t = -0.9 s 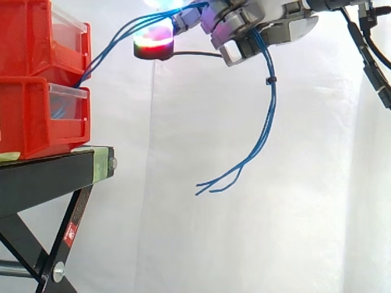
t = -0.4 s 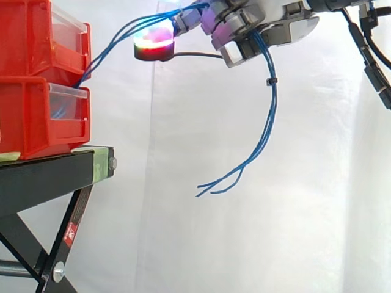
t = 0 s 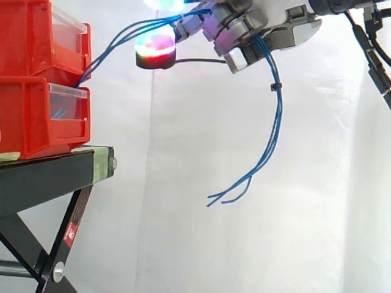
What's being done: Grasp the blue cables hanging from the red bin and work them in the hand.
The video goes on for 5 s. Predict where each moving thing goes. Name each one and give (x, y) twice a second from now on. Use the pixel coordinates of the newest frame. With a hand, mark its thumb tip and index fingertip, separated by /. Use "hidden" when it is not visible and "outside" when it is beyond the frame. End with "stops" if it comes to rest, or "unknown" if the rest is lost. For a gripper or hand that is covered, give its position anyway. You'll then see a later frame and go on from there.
blue cable bundle: (267, 54) (268, 59) (272, 57) (273, 54) (272, 53) (269, 47) (264, 39) (260, 32) (257, 28) (255, 24) (257, 27)
five-fingered robot hand: (153, 43)/(162, 0) (156, 45)/(162, 6) (154, 49)/(159, 21) (152, 48)/(162, 26) (151, 45)/(161, 26) (145, 26)/(154, 8) (139, 7)/(148, 0) (134, 0)/(142, 0) (130, 0)/(139, 0) stops

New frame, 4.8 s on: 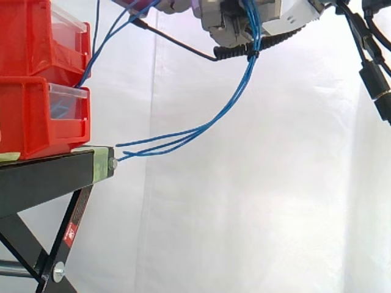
blue cable bundle: (255, 24) (259, 31) (265, 37) (273, 43) (281, 49) (284, 51) stops
five-fingered robot hand: (129, 0)/(139, 0) (130, 0)/(140, 0) (136, 2)/(143, 0) (145, 7)/(148, 0) (154, 19)/(153, 1) (157, 31)/(153, 6) stops

